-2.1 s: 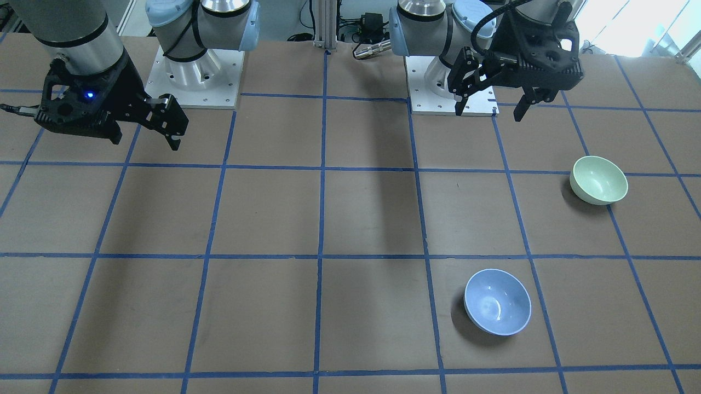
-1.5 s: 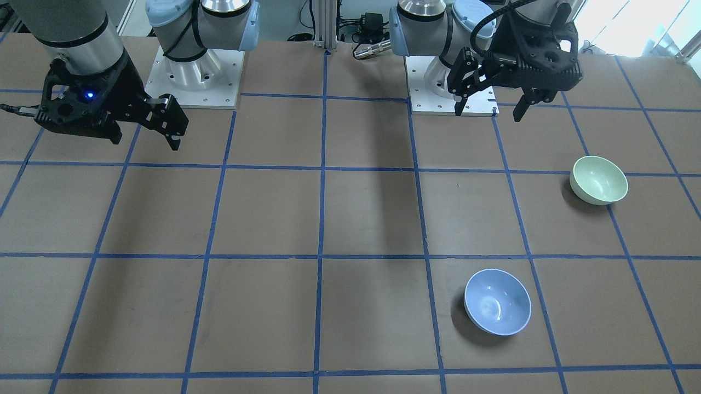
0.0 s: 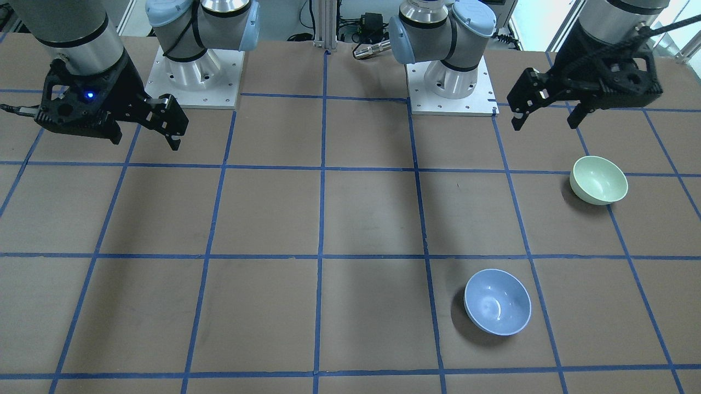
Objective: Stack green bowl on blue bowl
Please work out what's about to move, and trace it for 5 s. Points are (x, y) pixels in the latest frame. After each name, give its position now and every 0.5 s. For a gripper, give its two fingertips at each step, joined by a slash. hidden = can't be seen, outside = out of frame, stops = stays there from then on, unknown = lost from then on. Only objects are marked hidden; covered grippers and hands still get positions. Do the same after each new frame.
robot's left gripper: (567, 126)/(516, 128) (624, 142)/(579, 146) (650, 148)/(611, 150) (657, 162)/(623, 163) (653, 178)/(621, 176) (637, 186)/(609, 182) (628, 188)/(601, 183) (624, 185)/(598, 181) (619, 185)/(595, 180) (616, 186)/(594, 182) (612, 187)/(593, 183)

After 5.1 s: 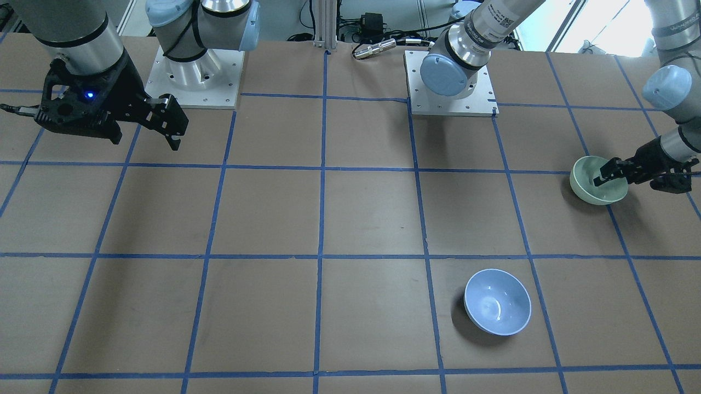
green bowl: (598, 181) (598, 180) (597, 179) (602, 177) (608, 175) (602, 186) (589, 205) (575, 225) (558, 248) (541, 272) (527, 288)
robot's left gripper: (611, 187)/(593, 184) (603, 187)/(598, 186) (606, 185)/(601, 185) (608, 184)/(605, 183) (611, 183)/(608, 182) (631, 185)/(628, 184) (621, 207)/(617, 206) (590, 226)/(586, 226) (561, 260)/(558, 260) (542, 282)/(539, 282) (533, 287)/(530, 288)

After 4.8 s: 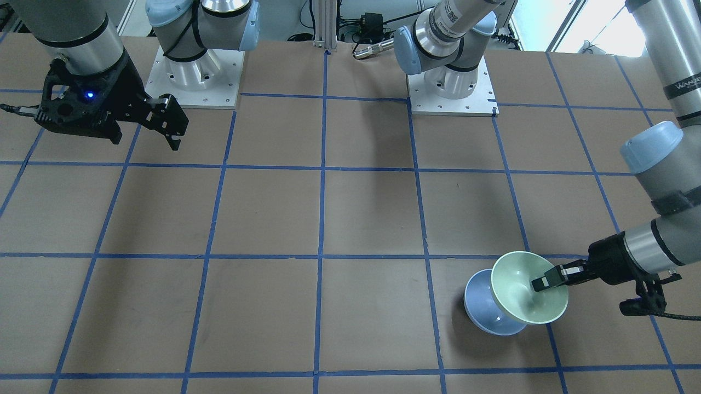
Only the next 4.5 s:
green bowl: (529, 288) (522, 290) (515, 291) (510, 295) (504, 299) stops
robot's left gripper: (536, 286)/(533, 286) (530, 288)/(527, 288) (524, 289)/(521, 290) (526, 292)/(520, 293) (543, 288)/(517, 292) (559, 271)/(524, 274) (556, 226)/(508, 227) (538, 172)/(484, 173) (520, 131)/(465, 132) (517, 125)/(463, 125)

